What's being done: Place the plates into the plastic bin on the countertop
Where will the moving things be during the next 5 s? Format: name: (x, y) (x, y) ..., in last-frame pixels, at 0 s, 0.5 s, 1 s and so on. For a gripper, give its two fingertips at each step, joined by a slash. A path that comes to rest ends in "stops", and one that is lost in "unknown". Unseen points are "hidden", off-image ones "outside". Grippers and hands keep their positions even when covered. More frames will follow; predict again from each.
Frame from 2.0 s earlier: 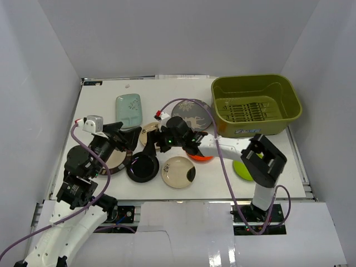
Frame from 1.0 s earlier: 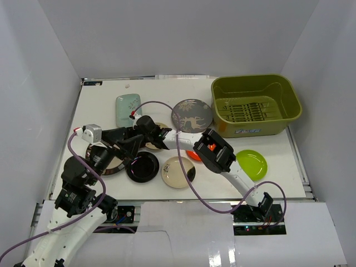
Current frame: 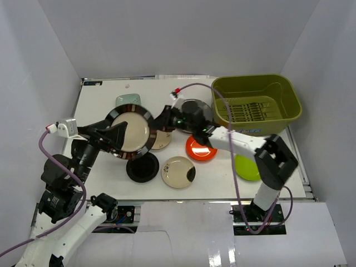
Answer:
cream plate with dark striped rim: (130, 132) (248, 77) (253, 98) (245, 112) (243, 113) stops
grey reindeer plate: (192, 116) (192, 116) (192, 116) (192, 116) (192, 116) (185, 114) (175, 104) (179, 107) (217, 93) (242, 100) (245, 106)
robot's left gripper: (109, 119)/(127, 120) (154, 121)/(168, 120) (169, 107)/(181, 104) (166, 109)/(176, 105) (174, 114)/(179, 111) (173, 114)/(173, 114) (152, 93)/(153, 93) (160, 107)/(160, 107) (152, 102)/(158, 97) (111, 110)/(119, 101) (116, 122)/(123, 112)
robot's right gripper: (149, 123)/(150, 123) (264, 85)/(264, 86) (267, 109)/(267, 110) (257, 104)/(269, 112) (250, 94)/(264, 102) (225, 100)/(238, 103) (200, 111)/(211, 111) (197, 111)/(201, 112) (223, 99)/(223, 99) (261, 107)/(261, 107) (256, 102)/(265, 111)

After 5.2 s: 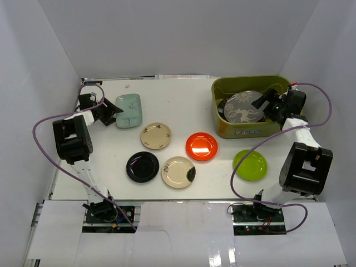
pale teal rectangular plate: (128, 111) (128, 108) (146, 109) (166, 114) (175, 112) (209, 107) (248, 108) (244, 111) stops
robot's left gripper: (117, 119)/(122, 111) (120, 116)/(120, 116) (124, 116)/(124, 116) (155, 122)/(155, 122) (158, 124)/(160, 122) (155, 111)/(162, 109) (142, 119)/(151, 115) (137, 130)/(146, 125) (143, 132)/(145, 131) (149, 125)/(149, 125) (143, 127)/(147, 126)
robot's right gripper: (253, 103)/(266, 113) (256, 94)/(272, 102) (193, 105)/(208, 103) (173, 111)/(186, 110) (178, 108)/(178, 108) (242, 88)/(243, 89) (260, 109)/(260, 109) (250, 99)/(263, 107) (201, 125)/(213, 123) (187, 155)/(200, 154) (192, 164)/(203, 164)

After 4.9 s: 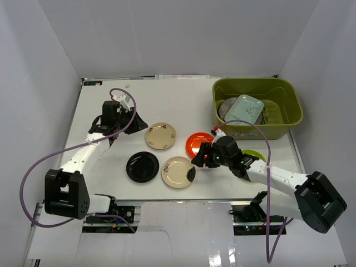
cream plate with dark patch: (179, 172) (177, 174) (201, 144) (248, 91) (248, 111) stops
beige plate with small motifs: (161, 136) (161, 136) (161, 136) (161, 134) (171, 124) (206, 102) (216, 108) (247, 103) (248, 110) stops
robot's left gripper: (144, 127)/(147, 125) (141, 133)/(148, 130) (141, 130)/(149, 127) (147, 134)/(148, 133) (150, 122)/(150, 122) (190, 100)/(190, 100) (187, 109)/(198, 109) (149, 144)/(163, 147) (164, 151)/(175, 151) (180, 145)/(191, 145) (187, 144)/(191, 144)
robot's right gripper: (191, 161)/(202, 161) (190, 172)/(191, 173) (204, 136)/(204, 136) (269, 102)/(269, 102) (255, 107)/(267, 114) (224, 98)/(236, 98) (226, 104)/(226, 104) (256, 106)/(257, 106) (259, 95)/(272, 105) (250, 140)/(260, 148) (259, 160)/(269, 174)

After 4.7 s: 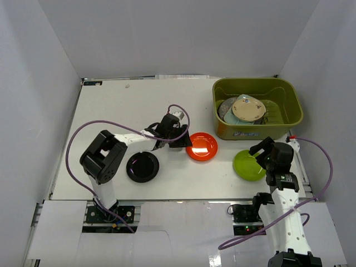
lime green plate: (250, 165) (250, 165) (241, 158) (241, 134) (243, 105) (247, 106) stops
orange plate: (201, 146) (203, 146) (197, 150) (195, 152) (193, 152) (195, 151) (194, 144) (195, 138) (216, 112) hidden hidden
robot's left gripper: (183, 145)/(192, 145) (188, 143)/(189, 143) (183, 146)/(183, 146) (176, 143)/(183, 143) (176, 148)/(184, 148) (181, 147)/(181, 147) (178, 139)/(178, 139) (182, 131)/(182, 131) (167, 126)/(182, 129) (139, 135)/(156, 141) (137, 136)/(155, 141)
robot's right gripper: (252, 148)/(264, 160) (258, 162)/(268, 176) (254, 166)/(254, 167) (244, 159)/(244, 159) (254, 109)/(254, 109) (264, 112)/(265, 113) (244, 103)/(260, 110) (206, 132)/(219, 129) (212, 120)/(213, 120) (255, 106)/(256, 107) (246, 91)/(261, 101)

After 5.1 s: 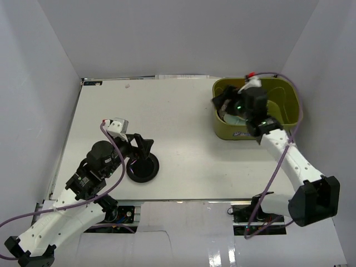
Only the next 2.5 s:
black plate: (142, 167) (142, 167) (139, 168) (224, 80) (239, 97) (247, 104)
robot's left gripper: (135, 135)/(152, 139) (123, 133)/(142, 134) (124, 133)/(143, 135) (126, 134)/(145, 136) (131, 135)/(149, 137) (132, 135)/(150, 138)
robot's right gripper: (212, 100)/(226, 104) (158, 159)/(166, 159) (153, 163)/(153, 163) (249, 88)/(249, 88) (253, 104)/(264, 114) (240, 112)/(253, 118)

